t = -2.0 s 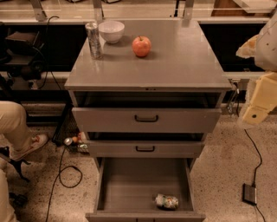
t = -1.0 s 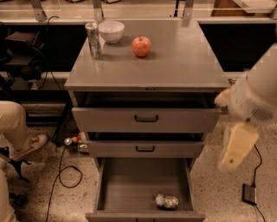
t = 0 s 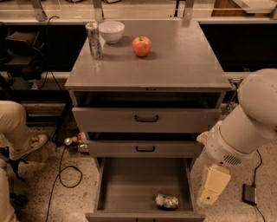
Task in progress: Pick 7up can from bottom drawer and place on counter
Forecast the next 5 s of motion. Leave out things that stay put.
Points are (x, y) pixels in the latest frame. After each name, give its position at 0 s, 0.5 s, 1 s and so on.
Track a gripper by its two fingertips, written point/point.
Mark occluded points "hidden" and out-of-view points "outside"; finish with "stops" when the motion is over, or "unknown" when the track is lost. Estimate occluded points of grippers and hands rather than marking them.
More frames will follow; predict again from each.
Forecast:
robot gripper: (203, 205)/(197, 139) (189, 207)/(189, 149) (172, 207)/(177, 161) (164, 205)/(172, 166) (164, 202)/(171, 164) (164, 198)/(171, 163) (166, 198)/(172, 165) (166, 198)/(172, 164) (167, 198)/(172, 164) (170, 199)/(172, 165) (172, 200)/(173, 167)

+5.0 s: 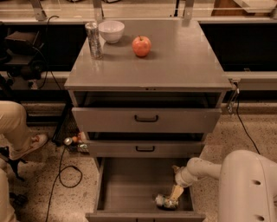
green and silver 7up can: (167, 202) (167, 202) (167, 202) (167, 202) (167, 202) (167, 197) (167, 191) (173, 186) (178, 183) (185, 180) (200, 174)
robot gripper: (172, 200)/(173, 167) (171, 203)/(172, 171) (170, 207)/(171, 174) (169, 209)/(170, 178) (168, 209)/(169, 182) (166, 205)/(167, 188) (166, 200)/(167, 183) (172, 196)/(174, 178) (177, 193)/(180, 175) (184, 191)/(187, 172) (198, 185)/(202, 165)

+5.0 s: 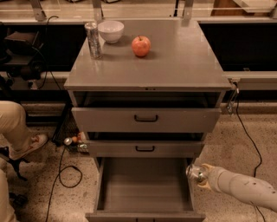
green and silver 7up can: (200, 174) (205, 168) (210, 162) (219, 152) (223, 141) (224, 132) (229, 121) (233, 103) (235, 96) (235, 86) (231, 72)
robot gripper: (198, 185)/(202, 165) (204, 179)/(207, 158) (210, 173)/(212, 152) (220, 164)/(221, 141) (226, 153)/(225, 129) (227, 144)/(225, 120) (232, 132)/(229, 109) (239, 114)/(233, 91) (240, 106)/(234, 83) (239, 95)/(232, 74) (234, 80)/(226, 62)

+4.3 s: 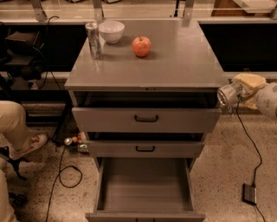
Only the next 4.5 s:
green and silver 7up can: (236, 91) (232, 77) (228, 63) (221, 53) (208, 52) (203, 53) (199, 54) (196, 54) stops
robot gripper: (241, 101)/(235, 78) (236, 85)/(228, 66) (231, 69)/(222, 54) (223, 58)/(213, 47) (209, 55)/(198, 47) (204, 54)/(193, 49) (199, 52)/(188, 51) (195, 51)/(184, 52) (196, 48)/(181, 52) (197, 44)/(179, 53)

